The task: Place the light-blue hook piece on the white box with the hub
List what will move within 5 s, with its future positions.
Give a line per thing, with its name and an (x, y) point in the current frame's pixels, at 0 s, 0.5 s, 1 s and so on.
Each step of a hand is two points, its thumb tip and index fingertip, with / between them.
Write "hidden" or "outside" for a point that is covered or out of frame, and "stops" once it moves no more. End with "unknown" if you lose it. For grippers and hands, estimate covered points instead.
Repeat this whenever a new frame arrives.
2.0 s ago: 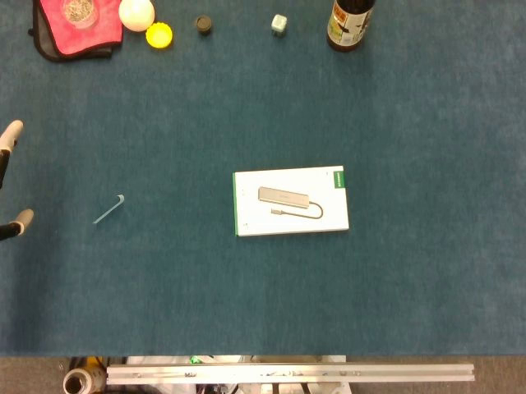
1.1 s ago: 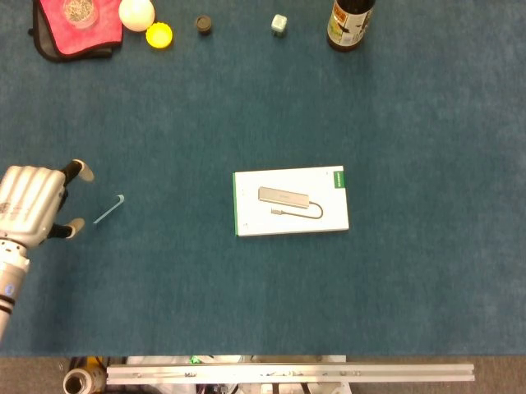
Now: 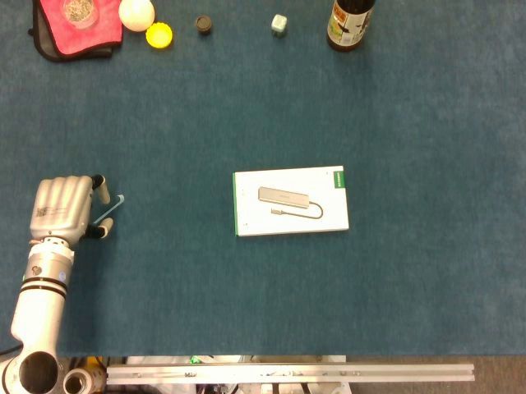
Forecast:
light-blue hook piece: (110, 209) (110, 209) (110, 209) (110, 209) (109, 209) (111, 208) (114, 204) (156, 186) (222, 190) (259, 199) (268, 202)
left robot hand: (110, 220)/(107, 201) (113, 220)/(108, 203) (107, 220)/(100, 207) (105, 219)/(100, 209) (102, 216)/(100, 211) (102, 214)/(102, 210) (105, 208)/(106, 203) (147, 187)/(148, 181) (213, 189)/(216, 183) (249, 198)/(253, 193) (259, 202)/(262, 196)

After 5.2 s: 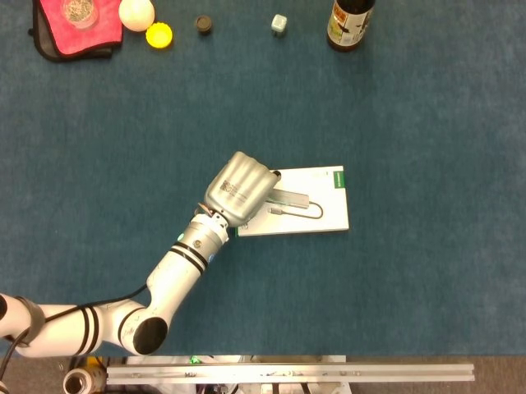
light-blue hook piece: (270, 202) (277, 205) (267, 206) (259, 209) (263, 215) hidden hidden hidden (260, 220) stops
left robot hand: (261, 203)/(263, 197) (270, 210)/(270, 199) (260, 212)/(263, 199) (252, 215)/(267, 192) (257, 222)/(283, 186) (258, 230)/(285, 195) (267, 245)/(288, 201) (242, 219)/(263, 167) (183, 167)/(205, 117) (95, 137)/(105, 107) (56, 149)/(63, 125)
right robot hand: outside outside outside outside outside outside outside outside outside (464, 170)/(430, 127) (375, 185)/(334, 160)

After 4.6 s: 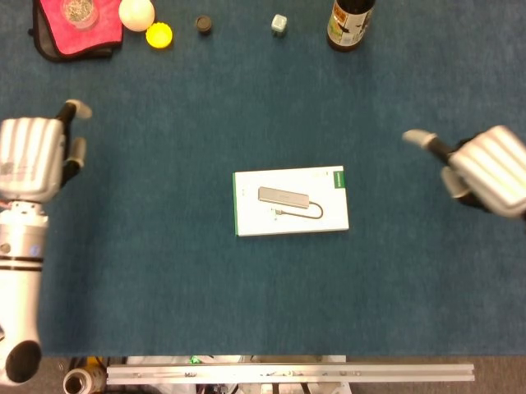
light-blue hook piece: (260, 220) (260, 220) (260, 220) (260, 220) (260, 220) (263, 220) (266, 220) (267, 219) (270, 218) (273, 218) (275, 218)
white box with hub picture: (290, 201) (290, 201) (290, 201) (290, 201) (291, 201) (292, 201) (294, 200) (295, 200) (297, 200) (300, 199) (302, 199)
left robot hand: (81, 140)/(89, 115) (50, 151)/(57, 127) (46, 153)/(53, 130) (45, 155)/(52, 131) (47, 156)/(53, 133) (49, 157)/(55, 133) stops
right robot hand: (445, 171)/(405, 135) (358, 189)/(316, 167) (314, 206)/(276, 190) (306, 222)/(273, 207) (306, 227)/(275, 213) (312, 226)/(282, 212) (315, 225)/(286, 210) (316, 225)/(286, 210) (318, 225)/(288, 210) (319, 225)/(290, 209) (322, 227)/(293, 210)

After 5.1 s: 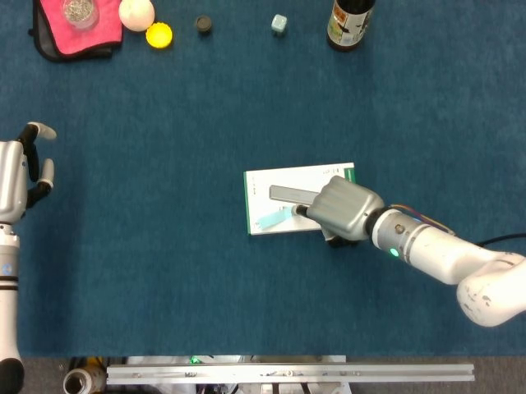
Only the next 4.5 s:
left robot hand: (48, 160)/(54, 136) (49, 161)/(54, 137) (48, 161)/(53, 137) (47, 161)/(53, 137) (48, 162)/(53, 137) (48, 161)/(54, 137) (45, 160)/(49, 136) (29, 159)/(31, 131) (13, 166)/(10, 131) (11, 184)/(7, 148)
right robot hand: (322, 227)/(293, 210) (325, 228)/(296, 212) (322, 223)/(293, 207) (324, 225)/(295, 208) (326, 226)/(297, 209) (326, 228)/(297, 211) (328, 222)/(298, 204) (389, 185)/(369, 147) (488, 164)/(498, 98) outside

